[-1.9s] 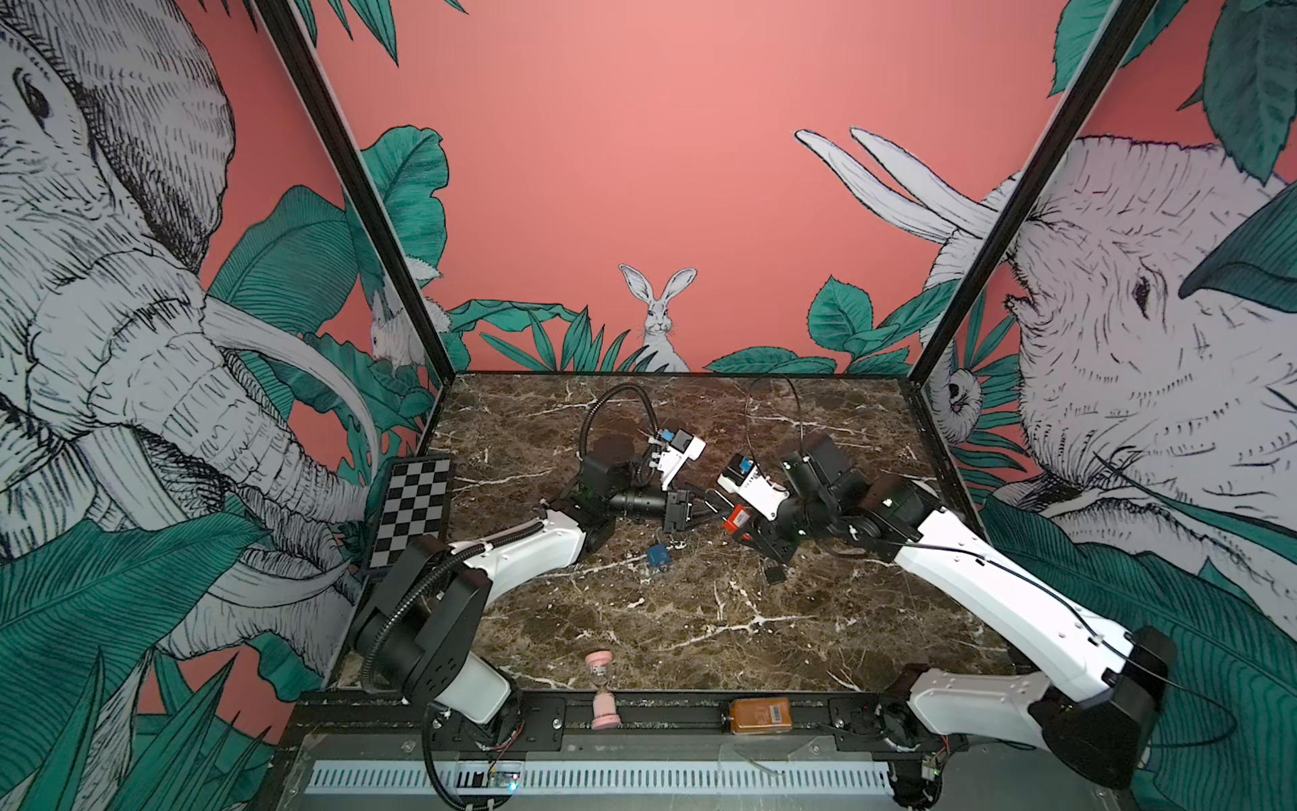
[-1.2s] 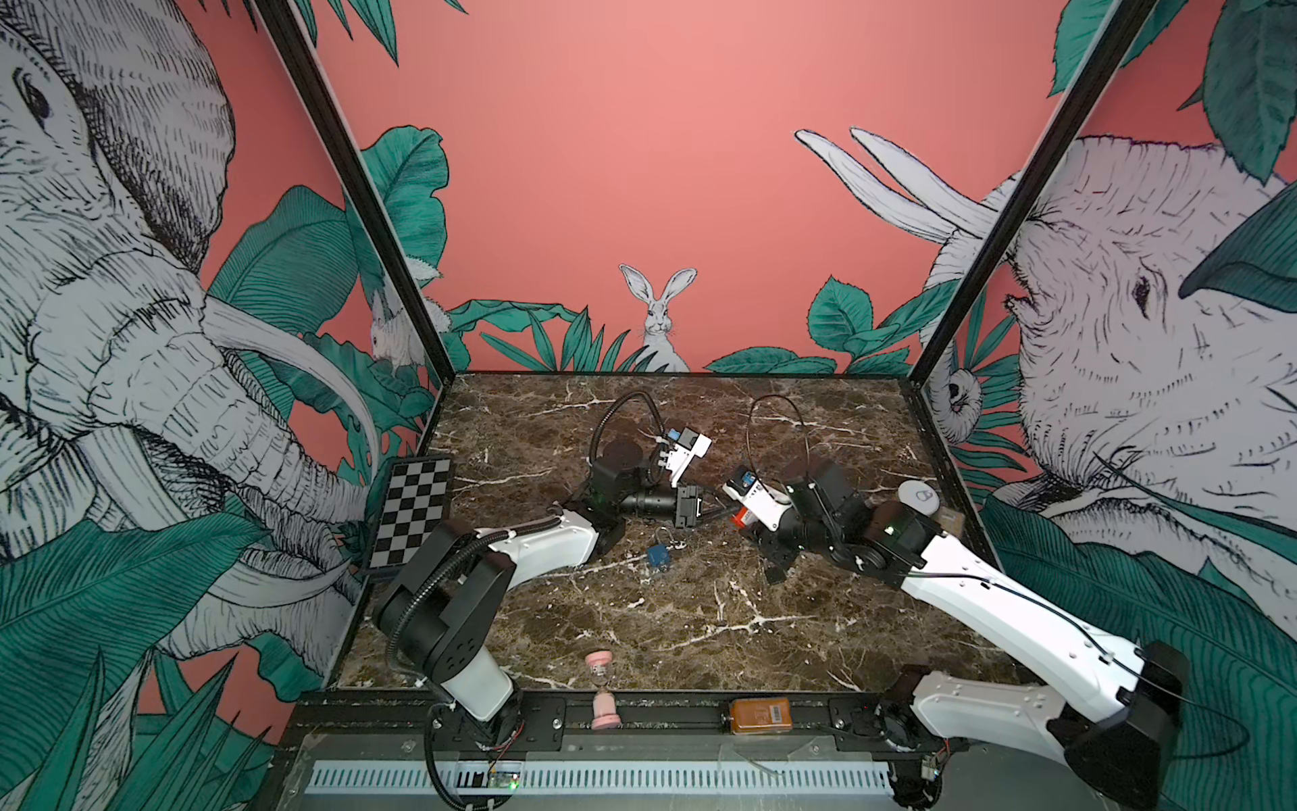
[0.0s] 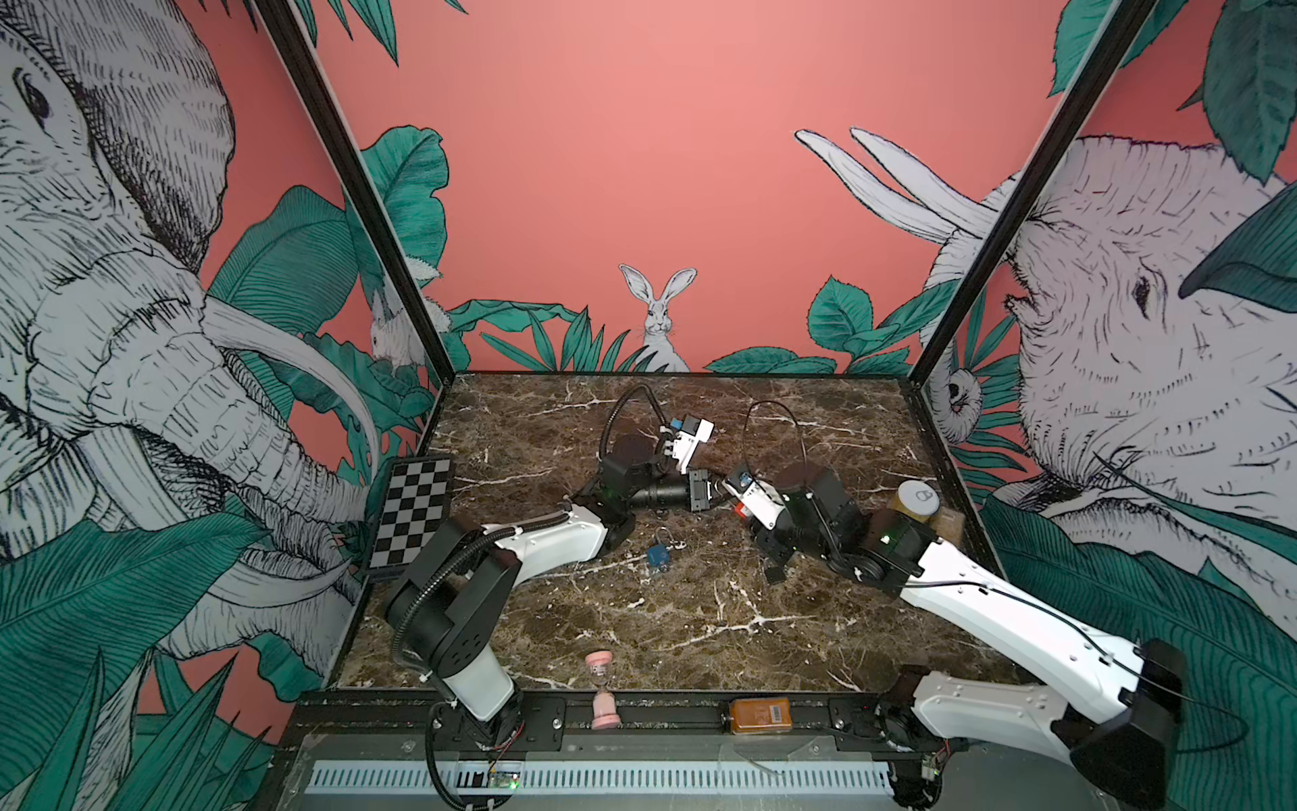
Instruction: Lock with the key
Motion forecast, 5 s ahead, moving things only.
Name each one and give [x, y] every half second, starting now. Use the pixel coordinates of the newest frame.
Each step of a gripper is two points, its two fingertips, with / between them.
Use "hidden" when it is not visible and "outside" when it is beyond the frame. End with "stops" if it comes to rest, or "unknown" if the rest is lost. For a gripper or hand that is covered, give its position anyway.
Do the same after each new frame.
red padlock: [738, 507] [730, 483] [727, 462] stops
left gripper: [734, 487]/[734, 499] [711, 470]/[710, 477] [701, 450]/[703, 456] stops
right gripper: [746, 507]/[740, 521] [758, 486]/[759, 495] [736, 466]/[730, 478] [736, 458]/[727, 470] [732, 453]/[727, 465] [733, 451]/[731, 466] [740, 450]/[740, 466] [744, 454]/[744, 470] [744, 454]/[744, 470] [740, 450]/[740, 464] [735, 447]/[736, 461]

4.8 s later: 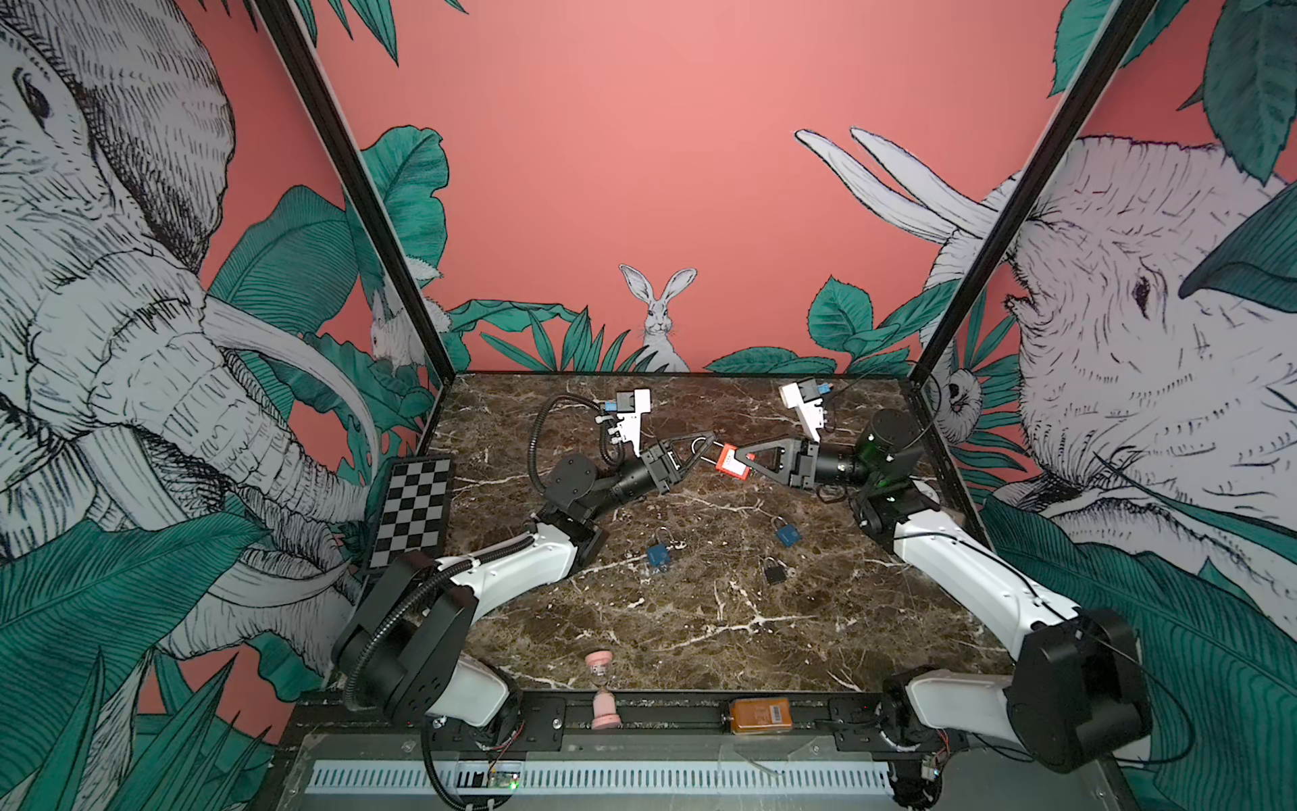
left gripper: [703, 446]/[705, 452] [700, 445]/[702, 451] [700, 451]/[701, 459] [709, 466]/[709, 474] [720, 478]/[722, 487] [721, 477]/[723, 485] [719, 467]/[721, 474] [716, 457]/[718, 463] stops
right gripper: [738, 448]/[738, 462] [734, 449]/[736, 464] [735, 457]/[737, 470] [733, 458]/[735, 471] [730, 460]/[732, 472] [732, 458]/[734, 471] [748, 443]/[749, 461] [764, 428]/[764, 451] [764, 429]/[761, 450] [758, 435]/[750, 452] [754, 443]/[745, 455]

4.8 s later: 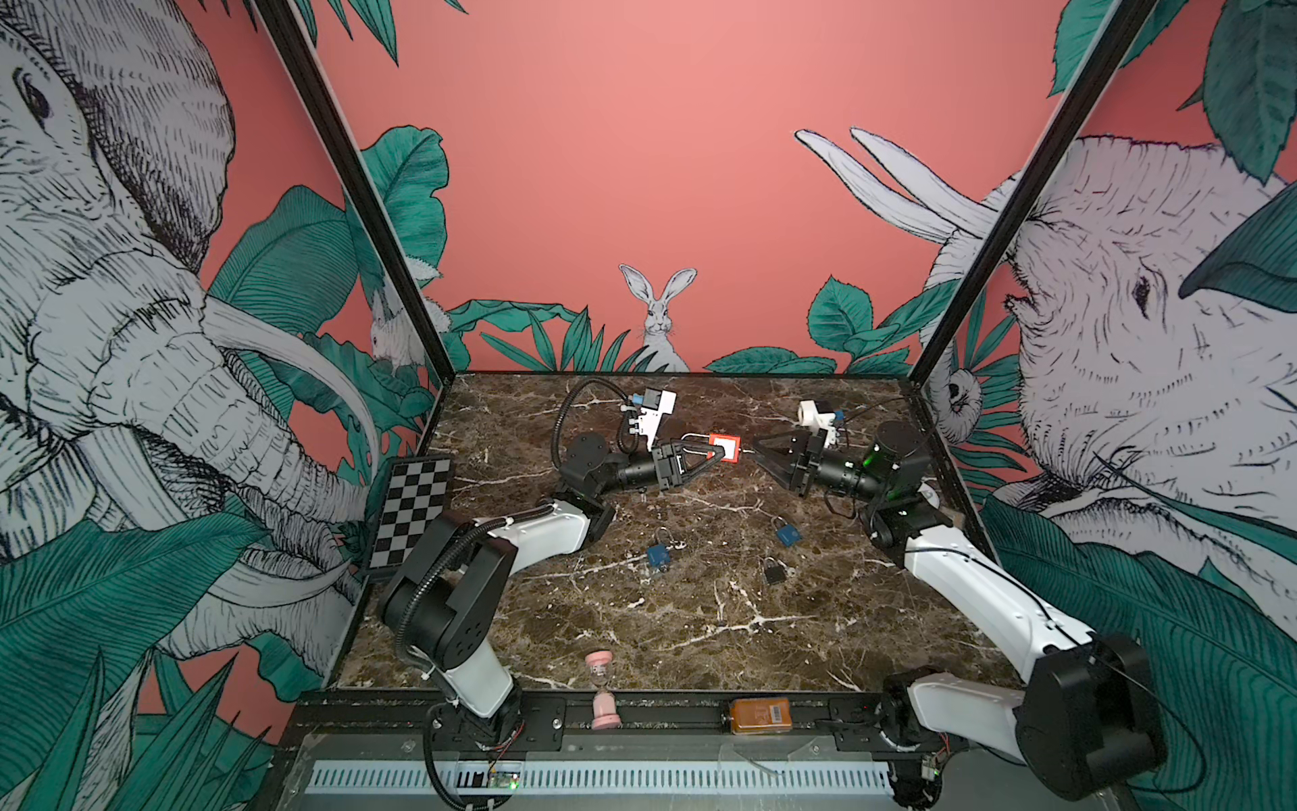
red padlock: [719, 446] [724, 446] [727, 446] [726, 447] [722, 452] [714, 462] [716, 523] [720, 559] stops
left gripper: [715, 452]/[717, 458] [720, 452]/[722, 458] [723, 452]/[725, 458] [722, 453]/[724, 460] [719, 457]/[721, 463] [714, 464]/[716, 470] [717, 521]/[713, 527] [722, 555]/[714, 562] [727, 554]/[717, 561] stops
right gripper: [754, 440]/[744, 454] [754, 448]/[748, 458] [754, 454]/[752, 460] [754, 454]/[752, 460] [763, 456]/[761, 462] [785, 460]/[783, 466] [776, 501]/[772, 512] [769, 535]/[765, 556] [760, 537]/[756, 555] [749, 534]/[745, 547] [748, 529]/[744, 541]

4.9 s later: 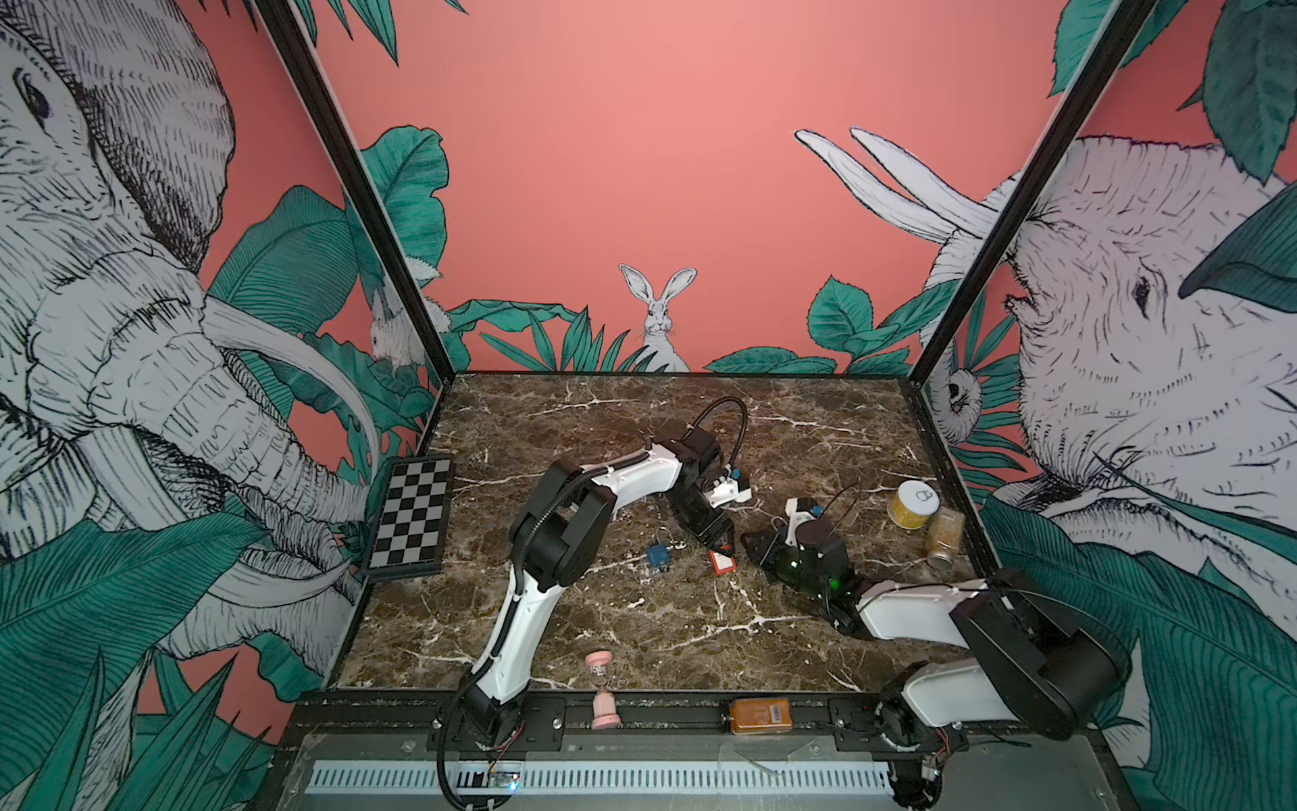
left gripper: [734, 551]/[723, 556] [723, 533]/[715, 539] [681, 501]/[671, 521] [665, 507]/[657, 539] [638, 507]/[632, 535] [662, 536]/[653, 558] [676, 550]/[664, 568] [674, 549]/[663, 568] [638, 536]/[631, 561] [607, 524]/[603, 552] [609, 524]/[607, 550]
right gripper: [748, 533]/[744, 545] [748, 511]/[746, 525] [713, 513]/[719, 535] [711, 501]/[717, 525] [685, 521]/[691, 547] [718, 514]/[723, 542] [732, 513]/[736, 542] [711, 519]/[716, 546] [669, 530]/[680, 557] [639, 543]/[655, 568] [636, 552]/[653, 575]

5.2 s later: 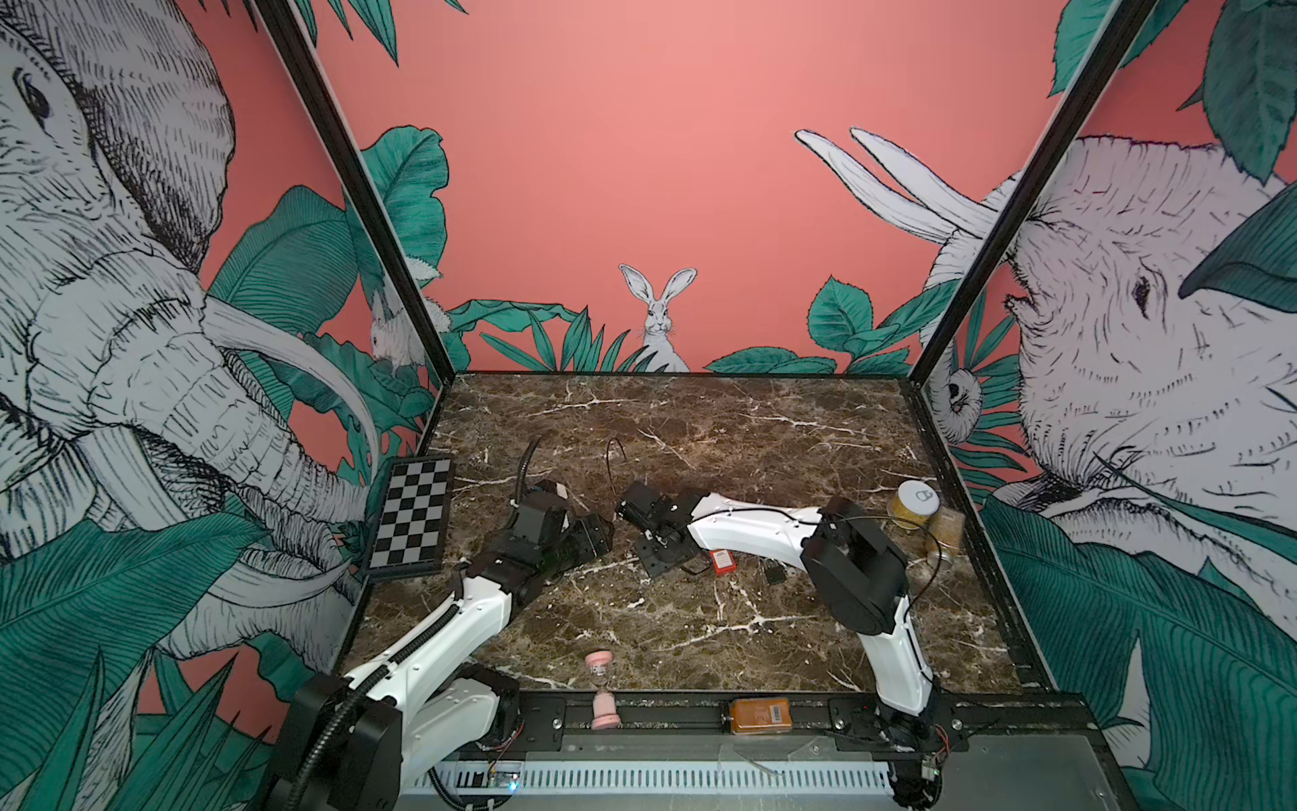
left gripper: [612, 525]/[608, 551] [614, 525]/[610, 549] [616, 527]/[612, 549] [629, 526]/[625, 543] [641, 524]/[638, 537] [651, 522]/[648, 532] [656, 520]/[654, 530] [661, 517]/[659, 527] [659, 495]/[654, 506] [652, 472]/[646, 485] [653, 460]/[647, 474]
right gripper: [636, 554]/[653, 578] [636, 554]/[653, 578] [636, 551]/[651, 576] [646, 553]/[665, 577] [655, 555]/[679, 579] [660, 554]/[686, 579] [657, 551]/[682, 575] [655, 547]/[679, 572] [679, 516]/[692, 534] [706, 497]/[709, 508] [700, 477]/[694, 494]

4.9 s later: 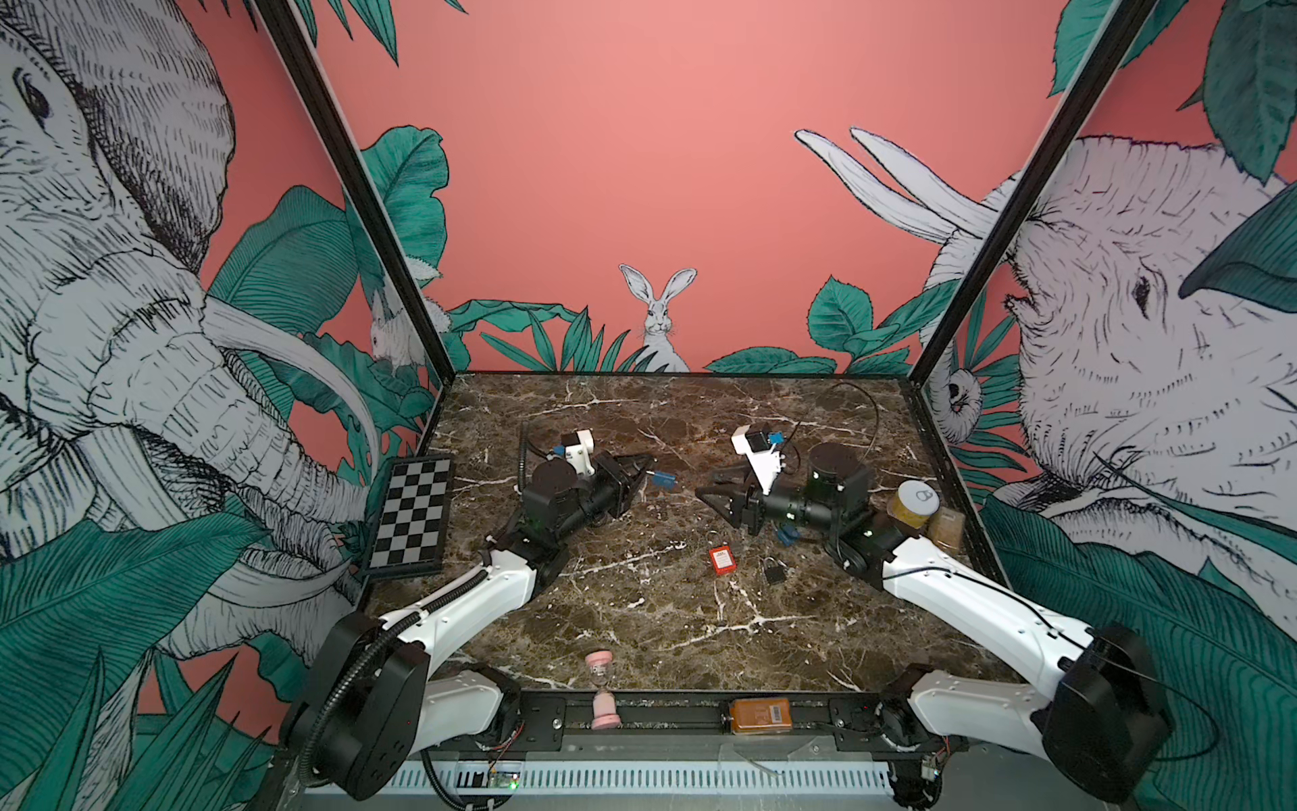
blue padlock: [661, 478] [665, 478] [667, 476] [674, 475] [696, 475] [717, 476] stops
left gripper: [653, 460]/[646, 474] [655, 460]/[648, 474] [657, 459]/[652, 473] [660, 456]/[655, 473] [664, 450]/[655, 474] [669, 443]/[655, 476] [682, 451]/[670, 478] [700, 471]/[696, 482] [707, 474]/[706, 481] stops
right gripper: [703, 478]/[697, 497] [689, 470]/[683, 485] [683, 472]/[675, 488] [684, 472]/[677, 490] [703, 472]/[699, 488] [722, 472]/[721, 485] [732, 475]/[732, 488] stops

